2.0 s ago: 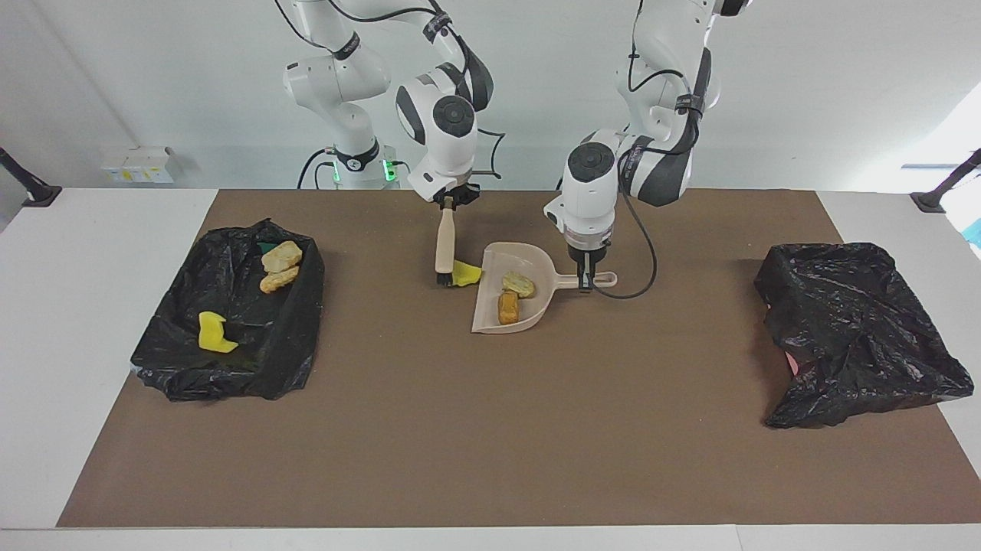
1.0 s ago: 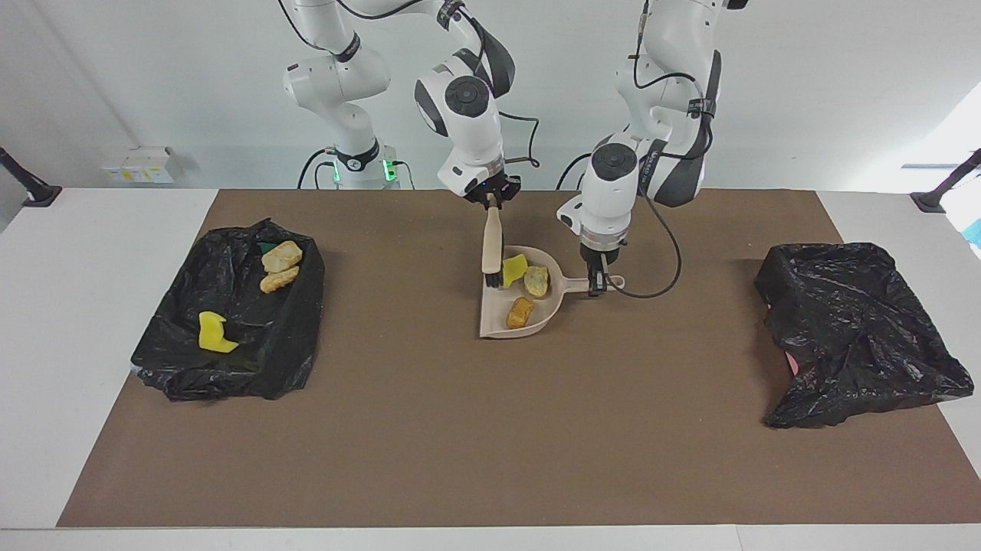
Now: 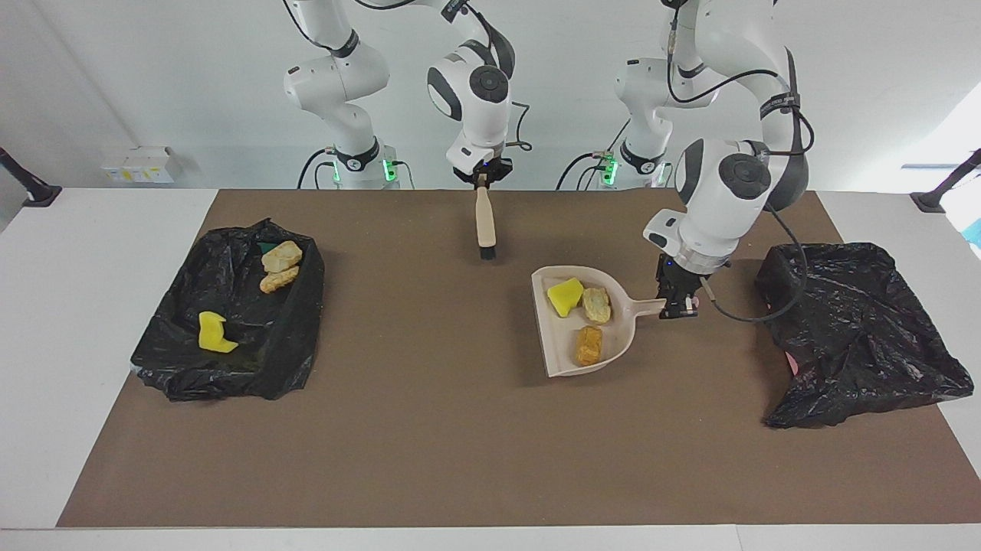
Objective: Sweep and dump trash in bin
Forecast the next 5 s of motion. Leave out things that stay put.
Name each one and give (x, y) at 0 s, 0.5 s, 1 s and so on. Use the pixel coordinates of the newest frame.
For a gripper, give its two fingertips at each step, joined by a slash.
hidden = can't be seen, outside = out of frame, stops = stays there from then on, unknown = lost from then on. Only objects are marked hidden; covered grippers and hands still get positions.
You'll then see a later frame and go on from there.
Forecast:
beige dustpan: (587, 320) (674, 319) (782, 303) (848, 289) (883, 293) (918, 292) (926, 283) (940, 262) (848, 283) (743, 292) (670, 300)
yellow sponge piece: (564, 295) (648, 295) (751, 279) (816, 269) (841, 277) (857, 280) (832, 294) (837, 291) hidden (837, 291) (837, 291)
pale bread piece: (596, 305) (681, 302) (785, 284) (850, 270) (878, 277) (894, 283) (863, 332) (864, 323) stops
orange-brown nugget: (589, 346) (683, 346) (802, 329) (868, 314) (873, 321) (849, 326) (819, 314) (820, 315) hidden (820, 315) (820, 315)
robot's left gripper: (660, 305)/(664, 318) (751, 301)/(758, 315) (865, 267)/(878, 280) (934, 254)/(946, 266) outside outside outside outside (943, 228)/(953, 243) (826, 245)/(836, 258) (730, 236)/(743, 246)
robot's right gripper: (476, 187)/(486, 187) (487, 196)/(497, 196) (482, 198)/(500, 197) (462, 225)/(502, 224) (419, 242)/(463, 245) (307, 233)/(358, 237) (216, 206)/(273, 209) (194, 176)/(250, 179) (201, 182)/(258, 184) stops

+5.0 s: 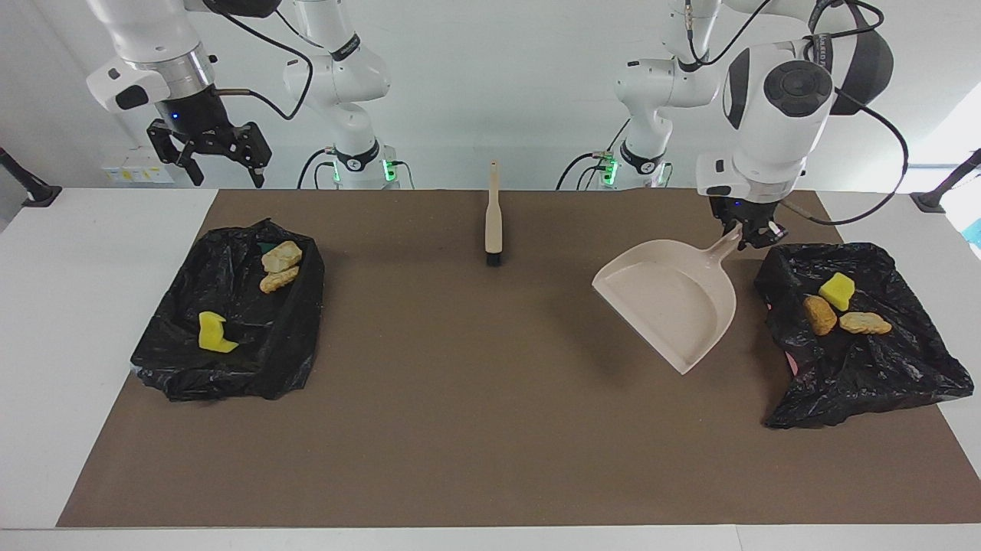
beige dustpan: (670, 300) (602, 300) (544, 311) (509, 324) (494, 335) (490, 343) stops
robot's left gripper: (730, 236)/(743, 246) (635, 227)/(650, 233) (559, 240)/(574, 243) (508, 265)/(522, 267) (494, 271)/(508, 273) (489, 281)/(503, 282) (491, 285)/(511, 285) (501, 290)/(541, 291) (554, 294)/(600, 296) (654, 301)/(704, 304) (728, 288)/(779, 292)

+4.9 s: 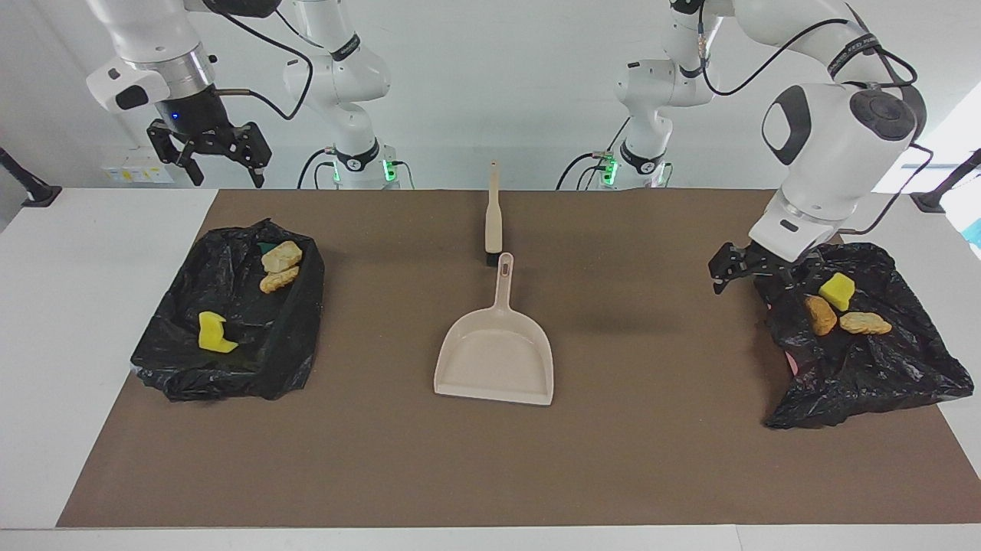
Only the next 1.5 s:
robot's left gripper: (718, 291)/(770, 294) (748, 263)/(801, 265) (747, 221)/(802, 224) (745, 218)/(799, 220)

